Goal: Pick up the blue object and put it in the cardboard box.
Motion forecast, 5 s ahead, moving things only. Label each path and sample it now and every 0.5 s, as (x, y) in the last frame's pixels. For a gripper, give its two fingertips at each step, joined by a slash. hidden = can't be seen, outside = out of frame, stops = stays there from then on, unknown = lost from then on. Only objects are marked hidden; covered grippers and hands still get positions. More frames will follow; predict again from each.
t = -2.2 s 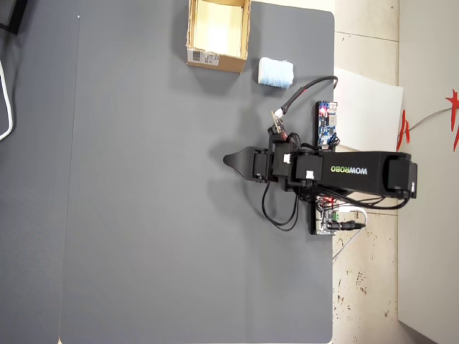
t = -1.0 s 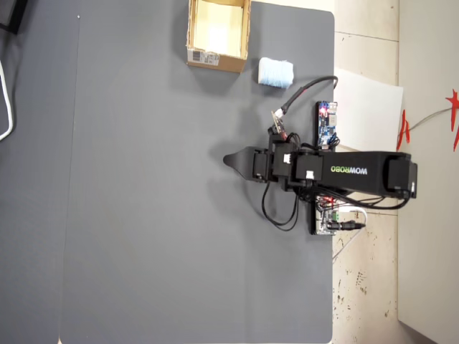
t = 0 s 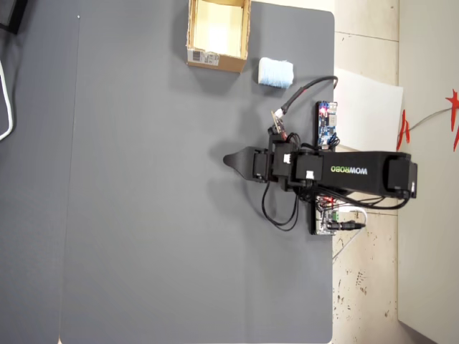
light blue yarn spool: (275, 73) (275, 73) (275, 73) (275, 73) (275, 73) (275, 73) (275, 73) (276, 72) (274, 65) (274, 49) (266, 31)
black robot gripper: (224, 160)/(227, 161) (224, 160)/(227, 161) (224, 160)/(227, 161) (224, 160)/(227, 161) (226, 126)/(230, 141) (239, 82)/(241, 110) (261, 59)/(260, 92) (271, 58)/(269, 91) (271, 53)/(269, 80) (269, 38)/(268, 63) (260, 19)/(260, 48)

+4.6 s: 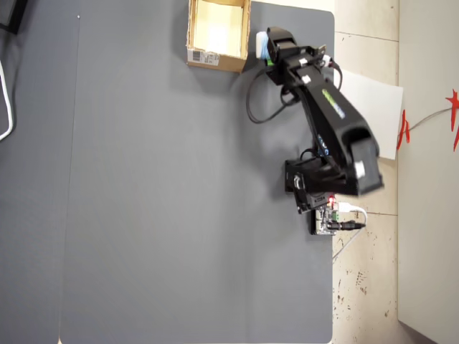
light blue yarn spool: (274, 45) (264, 27) (220, 21) (218, 27) (216, 34) (214, 39) stops
black robot gripper: (269, 34)/(268, 60) (258, 15)/(258, 45) (212, 8)/(219, 39) (208, 29)/(217, 57) (204, 50)/(216, 76) (202, 78)/(215, 99) (213, 133)/(220, 142) (222, 167)/(224, 168) stops

